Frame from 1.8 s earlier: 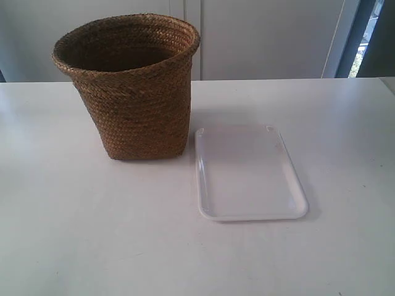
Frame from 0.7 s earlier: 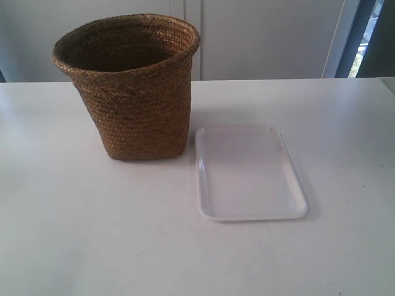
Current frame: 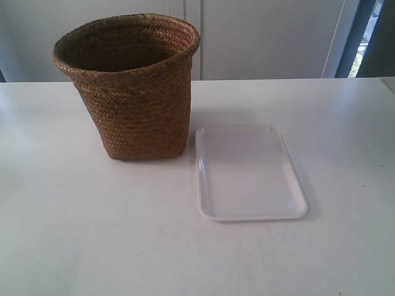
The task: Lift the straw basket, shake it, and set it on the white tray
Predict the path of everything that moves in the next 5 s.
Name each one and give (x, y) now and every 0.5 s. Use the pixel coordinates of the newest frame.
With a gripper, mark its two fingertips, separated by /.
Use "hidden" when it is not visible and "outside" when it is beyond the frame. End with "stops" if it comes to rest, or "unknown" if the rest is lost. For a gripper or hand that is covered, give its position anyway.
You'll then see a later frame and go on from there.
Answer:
robot's left gripper: outside outside outside outside outside outside (12, 6)/(14, 5) (22, 28)/(25, 27) (23, 17)/(25, 15) (31, 37)/(39, 33) (25, 38)/(44, 29)

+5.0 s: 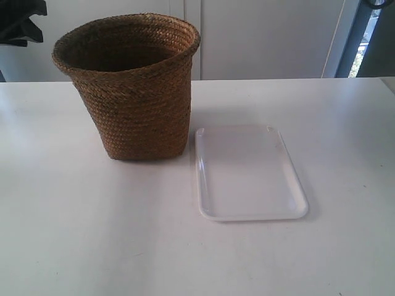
woven straw basket: (131, 84) (131, 84) (131, 84) (131, 84) (131, 84) (129, 84) (130, 84) (131, 84) (131, 84) (132, 83) (139, 67)
robot's left gripper: (25, 38)/(44, 29) (23, 31)/(41, 22) (32, 50)/(55, 40) (32, 50)/(56, 40) (34, 50)/(57, 40) (33, 31)/(56, 21) (35, 37)/(58, 27) (46, 53)/(68, 43) (55, 56)/(77, 47) (64, 56)/(76, 50) (63, 43)/(75, 36)
robot's right gripper: outside (244, 6)/(266, 7) (225, 19)/(251, 27) (205, 23)/(235, 32) (192, 35)/(223, 47) (191, 33)/(225, 45) (190, 20)/(225, 32) (181, 32)/(216, 43) (172, 40)/(208, 54) (182, 51)/(189, 54) (198, 35)/(205, 37)

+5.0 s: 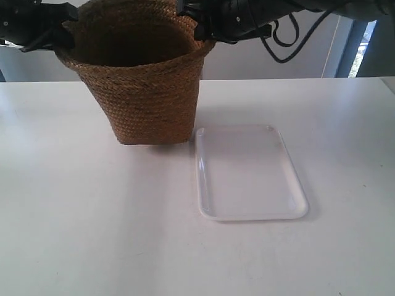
woven straw basket: (139, 67) (136, 69) (133, 92) (132, 111) (138, 109) (146, 105) (146, 102) (147, 108) (145, 114) (141, 112) (137, 111)
pile of red cylinders: hidden hidden hidden (154, 169) (160, 167) (161, 163) (159, 159) (158, 163) (154, 170) (157, 164) (160, 158)
robot's left gripper: (63, 43)/(75, 36) (49, 47)/(63, 41) (42, 83)/(57, 78) (46, 96)/(61, 92) (47, 93)/(62, 88) (49, 92)/(64, 87) (58, 86)/(73, 83) (61, 89)/(76, 86) (59, 95)/(74, 92) (58, 109)/(74, 108) (28, 63)/(44, 61)
robot's right gripper: (198, 35)/(205, 37) (203, 43)/(210, 44) (207, 91)/(215, 91) (202, 105)/(210, 105) (204, 100)/(212, 100) (224, 104)/(232, 104) (214, 101)/(222, 100) (215, 109)/(223, 108) (215, 117)/(222, 116) (217, 129)/(225, 128) (212, 87)/(220, 86)

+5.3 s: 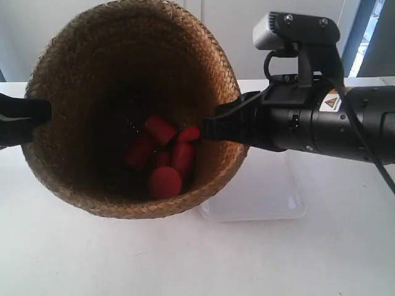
woven straw basket: (135, 110) (129, 120) (123, 130) (120, 134) (119, 137) (117, 139) (114, 146) (114, 151) (121, 139) (114, 118) (114, 52)
pile of red cylinders: (162, 154) (150, 169) (138, 184) (137, 186) (139, 185) (142, 184) (136, 183) (134, 186) (147, 189) (144, 174) (148, 65)
robot's left gripper: (34, 100)/(49, 98) (34, 109)/(49, 108) (25, 108)/(38, 106) (21, 113)/(35, 111) outside/(9, 69) (21, 120)/(34, 118) (25, 128)/(38, 126) (17, 126)/(30, 124) (18, 111)/(31, 108) (8, 98)/(21, 96) outside/(7, 68)
robot's right gripper: (215, 115)/(222, 114) (212, 131)/(219, 129) (209, 128)/(215, 127) (207, 148)/(214, 147) (207, 84)/(215, 84) (203, 156)/(209, 156) (202, 163)/(209, 162) (197, 164)/(203, 162) (203, 144)/(210, 143) (204, 138)/(211, 138) (206, 85)/(213, 85)

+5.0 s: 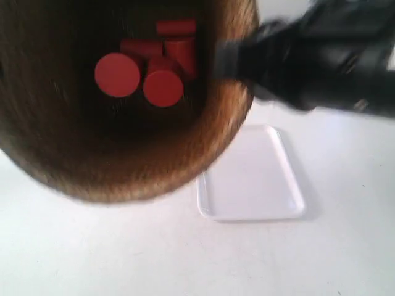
woven straw basket: (114, 52) (113, 115) (161, 107) (209, 98) (251, 90) (258, 92) (258, 101) stops
pile of red cylinders: (148, 65) (141, 166) hidden hidden hidden hidden hidden hidden hidden hidden hidden
robot's left gripper: outside/(7, 68) (9, 92)/(21, 89) (52, 44)/(64, 38) (118, 67)/(127, 57) (160, 82)/(169, 73) (169, 83)/(178, 75) (169, 88)/(178, 80) (168, 85)/(177, 77) (168, 86)/(178, 78) (164, 89)/(183, 73) (160, 90)/(187, 69)
robot's right gripper: (206, 85)/(213, 85) (198, 130)/(205, 130) (247, 79)/(254, 79) (297, 69)/(304, 69) (328, 83)/(335, 83) (337, 82)/(344, 81) (333, 100)/(340, 99) (332, 97)/(339, 96) (332, 98)/(339, 97) (333, 100)/(352, 96) (323, 96)/(361, 88)

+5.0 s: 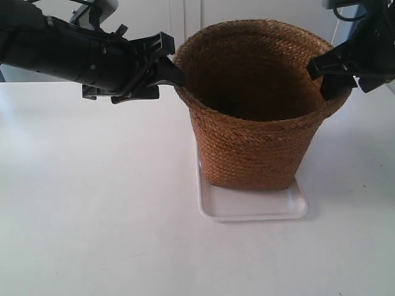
robot's left gripper: (160, 90)/(187, 69) (161, 73)/(188, 51) (126, 20)/(130, 19) (35, 90)/(38, 90) (38, 150)/(41, 150) (36, 148)/(39, 149) outside outside stops
robot's right gripper: (323, 96)/(361, 88) (325, 63)/(365, 54) outside outside outside outside outside outside outside outside outside

